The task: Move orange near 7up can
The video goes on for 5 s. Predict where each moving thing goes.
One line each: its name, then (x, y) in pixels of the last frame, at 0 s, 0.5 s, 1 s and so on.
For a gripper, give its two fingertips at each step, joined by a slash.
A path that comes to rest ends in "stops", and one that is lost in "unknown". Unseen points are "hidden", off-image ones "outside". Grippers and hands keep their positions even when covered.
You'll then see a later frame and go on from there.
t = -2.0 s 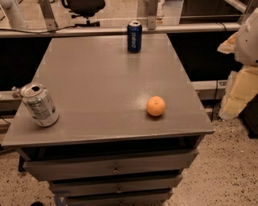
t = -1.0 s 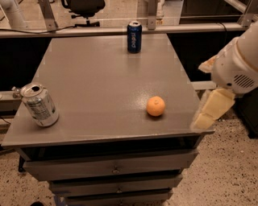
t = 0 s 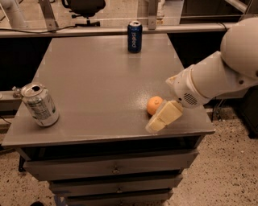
orange: (156, 106) (156, 106) (156, 103) (162, 91) (163, 79) (157, 75) (148, 69) (138, 67) (118, 72) (93, 80) (84, 83)
robot gripper: (150, 129)/(167, 81) (146, 123)/(157, 93) (148, 114)/(154, 97) (154, 99)/(159, 85) (154, 88)/(160, 74) (148, 84)/(154, 70) (139, 78)/(145, 64) (128, 75)/(135, 62) (108, 81)/(115, 67) (84, 90)/(90, 75) (75, 94)/(81, 77)

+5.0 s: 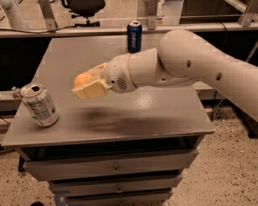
orange: (84, 83) (81, 88) (78, 99) (74, 105) (67, 111) stops
robot gripper: (75, 94)/(81, 77) (72, 99)/(78, 82) (69, 109)/(75, 93) (66, 116)/(71, 99) (60, 121)/(66, 104) (59, 124)/(65, 107) (60, 124)/(65, 106) (59, 127)/(68, 101) (59, 138)/(77, 91) (73, 129)/(90, 80) (101, 119)/(113, 65)

